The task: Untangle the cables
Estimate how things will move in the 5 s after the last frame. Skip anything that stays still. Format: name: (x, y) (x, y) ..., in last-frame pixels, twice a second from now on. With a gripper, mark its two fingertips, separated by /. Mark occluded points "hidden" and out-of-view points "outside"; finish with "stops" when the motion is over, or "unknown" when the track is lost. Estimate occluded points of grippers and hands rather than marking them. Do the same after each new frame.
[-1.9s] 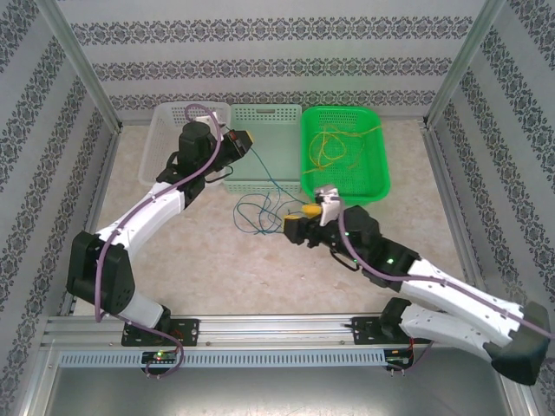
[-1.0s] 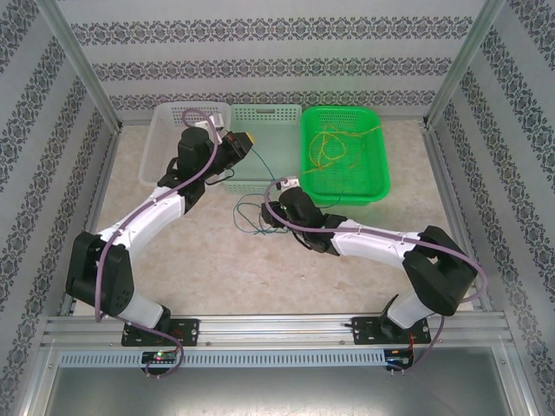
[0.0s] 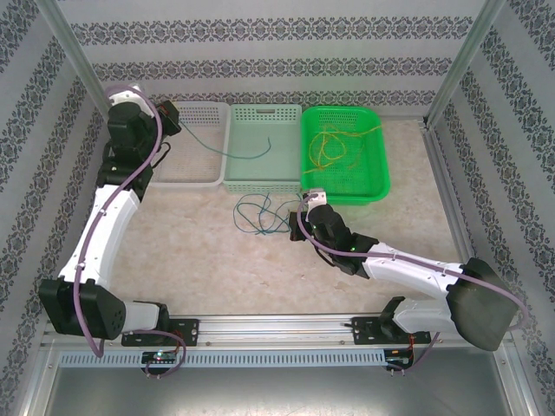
green cable: (230, 150) (189, 154) (180, 163) stops
green cable: (274, 220) (274, 220) (274, 220) (277, 221) (279, 221) (282, 221) (282, 221) (283, 220) (285, 215) (285, 205) (283, 200)
long blue cable: (275, 218) (275, 218) (275, 218) (279, 220) (283, 221) (285, 222) (285, 222) (286, 222) (286, 224) (274, 233) (276, 232)
robot's left gripper: (170, 104)/(170, 104) (140, 106)/(141, 106) (153, 106)/(154, 106) (151, 116)/(179, 118) (162, 120)/(193, 122) (253, 214)/(267, 232) (265, 227)/(274, 244) (270, 226)/(273, 233) (277, 226)/(277, 227) (278, 207)/(278, 207) (276, 201)/(276, 201)
robot's right gripper: (292, 214)/(293, 213) (292, 216)/(293, 216) (292, 217)/(292, 217) (294, 222)/(295, 222) (307, 225)/(308, 225) (312, 225)/(313, 226) (313, 225)/(314, 225) (315, 225)/(315, 225) (318, 226)/(318, 226) (324, 238)/(325, 238) (316, 227)/(332, 231)

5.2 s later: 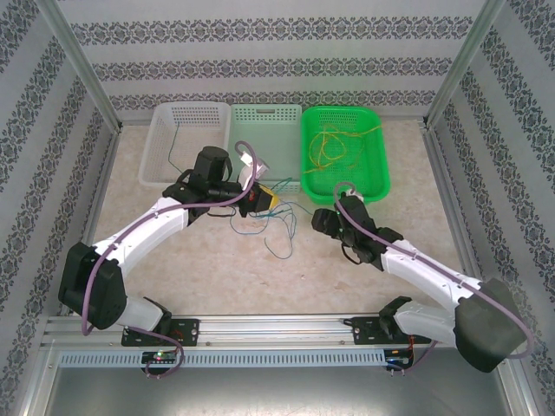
green cable: (283, 199) (283, 195) (283, 195) (282, 193) (276, 183) (271, 172) (282, 170) (279, 167) (244, 171) (248, 180) (257, 176)
long blue cable: (280, 230) (287, 224) (286, 223) (285, 222) (286, 216) (287, 211) (309, 217) (322, 219) (307, 214) (300, 217) (300, 217)
robot's left gripper: (277, 199)/(277, 200) (278, 193)/(278, 193) (277, 194)/(278, 194) (279, 192)/(279, 193) (277, 177)/(277, 177) (250, 153)/(250, 153) (254, 146)/(254, 146) (258, 138)/(258, 138) (253, 148)/(253, 148) (257, 157)/(257, 157) (265, 160)/(265, 160)
robot's right gripper: (318, 216)/(338, 223) (304, 202)/(316, 212) (284, 194)/(291, 208) (268, 199)/(271, 206) (269, 209)/(270, 209) (294, 223)/(295, 223) (322, 222)/(324, 222) (339, 226)/(351, 227) (357, 213)/(380, 221) (323, 187)/(343, 195) (299, 147)/(303, 167)

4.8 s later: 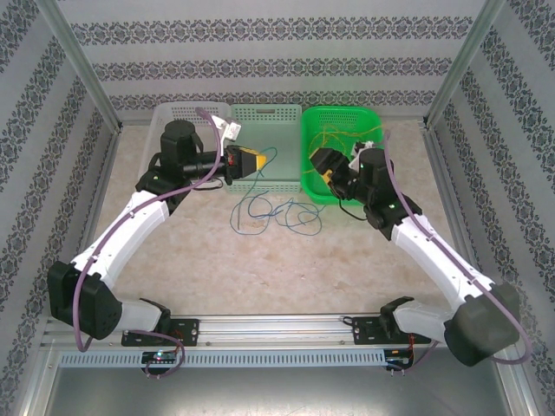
green cable: (255, 180) (261, 170) (267, 160) (275, 146) (282, 133) (282, 130) (260, 142) (246, 148) (226, 128) (201, 112) (196, 142)
robot's left gripper: (265, 159)/(265, 159) (269, 164)/(269, 164) (276, 173)/(277, 173) (283, 184)/(283, 185) (284, 191)/(288, 199) (245, 157)/(263, 166) (231, 136)/(244, 129) (238, 129)/(245, 121) (226, 110)/(227, 109) (205, 102)/(206, 102) (199, 120)/(200, 120)
robot's right gripper: (311, 157)/(321, 173) (284, 145)/(284, 167) (274, 148)/(274, 152) (277, 150)/(278, 150) (282, 152)/(283, 152) (287, 149)/(288, 149) (257, 163)/(257, 163) (247, 168)/(248, 167) (236, 184)/(253, 174) (254, 185)/(278, 176) (286, 193)/(311, 189)

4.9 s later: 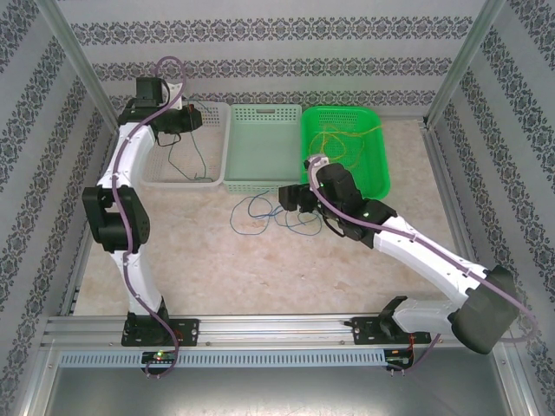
green cable: (196, 140) (197, 148) (198, 156) stops
long blue cable: (300, 217) (300, 217) (300, 217) (300, 217) (297, 216) (279, 208) (277, 182) (278, 158) (276, 157) (274, 156) (272, 154)
robot's left gripper: (200, 120)/(201, 120) (194, 133)/(206, 131) (182, 136)/(207, 130) (176, 148)/(201, 141) (180, 161)/(204, 152) (185, 167)/(208, 158) (207, 163)/(228, 160) (222, 166)/(242, 165) (229, 167)/(249, 167) (225, 175)/(246, 174) (231, 194)/(253, 193)
robot's right gripper: (283, 190)/(307, 186) (293, 196)/(318, 193) (294, 218)/(314, 216) (273, 225)/(292, 220) (277, 219)/(278, 219) (266, 204)/(267, 204) (262, 172)/(263, 172) (263, 143)/(264, 142) (269, 128)/(269, 128) (263, 121)/(264, 122) (260, 136)/(273, 144)

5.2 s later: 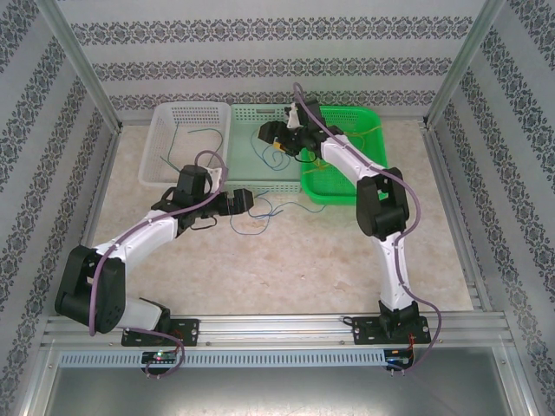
short blue cable: (263, 209) (263, 209) hidden hidden hidden hidden (250, 198) (247, 199) (247, 200) (249, 200) (256, 200)
robot's left gripper: (230, 202)/(252, 199) (213, 196)/(236, 187) (192, 202)/(211, 186) (191, 204)/(210, 187) (191, 206)/(210, 189) (189, 202)/(207, 185) (204, 193)/(218, 177) (231, 194)/(239, 179) (247, 188)/(252, 179) (256, 184)/(258, 180) (257, 187)/(262, 180)
robot's right gripper: (260, 136)/(274, 145) (263, 158)/(279, 155) (262, 224)/(270, 212) (261, 222)/(269, 210) (264, 220)/(267, 215) (259, 210)/(259, 210) (250, 209)/(250, 209) (248, 211)/(249, 210) (249, 215)/(249, 214) (250, 215)/(251, 214) (260, 217)/(260, 216)

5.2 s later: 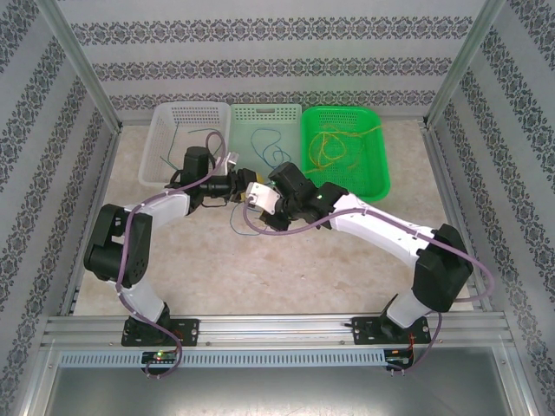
short blue cable: (260, 199) (262, 200) (264, 202) (250, 199) (237, 197) (223, 209) (247, 179) (257, 147) (268, 154) stops
robot's left gripper: (259, 190)/(263, 183) (263, 195)/(266, 190) (266, 190)/(266, 189) (255, 181)/(256, 181) (230, 178)/(230, 178) (209, 173)/(210, 173) (186, 172)/(207, 158) (181, 181)/(203, 166) (187, 196)/(211, 182) (201, 214)/(225, 203) (210, 218)/(230, 211)
robot's right gripper: (263, 215)/(263, 215) (265, 218)/(266, 217) (267, 222)/(268, 222) (263, 221)/(263, 221) (244, 224)/(245, 224) (220, 228)/(220, 227) (250, 194)/(251, 194) (252, 150)/(253, 150) (263, 156)/(276, 154) (268, 162)/(286, 159) (272, 216)/(289, 214)

